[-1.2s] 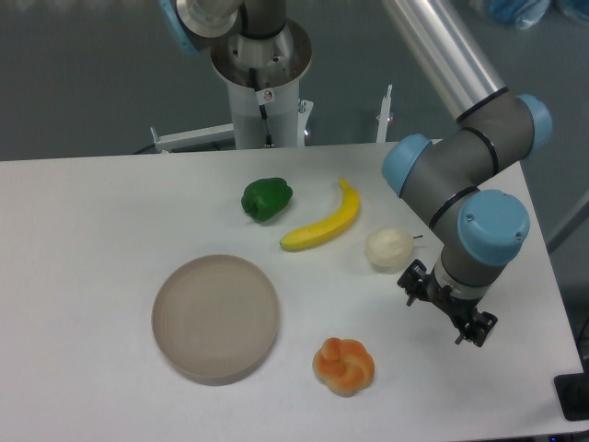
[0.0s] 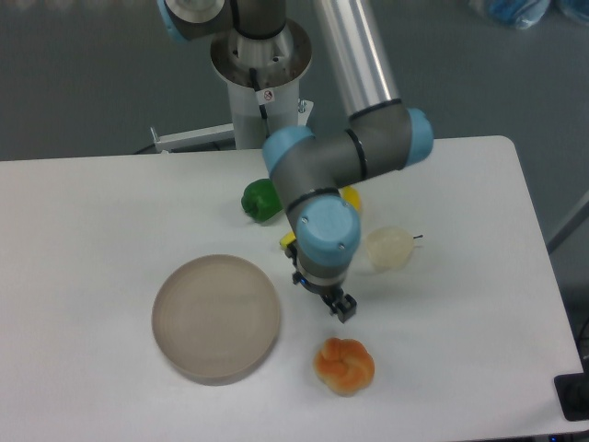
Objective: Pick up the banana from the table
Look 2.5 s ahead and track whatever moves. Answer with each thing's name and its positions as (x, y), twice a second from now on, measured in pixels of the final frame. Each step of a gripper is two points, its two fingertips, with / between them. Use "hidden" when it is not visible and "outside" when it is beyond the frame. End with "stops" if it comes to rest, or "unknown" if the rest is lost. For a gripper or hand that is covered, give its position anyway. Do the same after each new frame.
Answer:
yellow banana: (329, 223) (329, 223) (329, 223) (329, 223) (339, 218) (372, 233)
gripper: (332, 313)/(301, 275) (306, 272)/(280, 234) (304, 259)/(281, 223) (305, 255)/(286, 222) (315, 239)/(310, 232) (350, 256)/(344, 248)

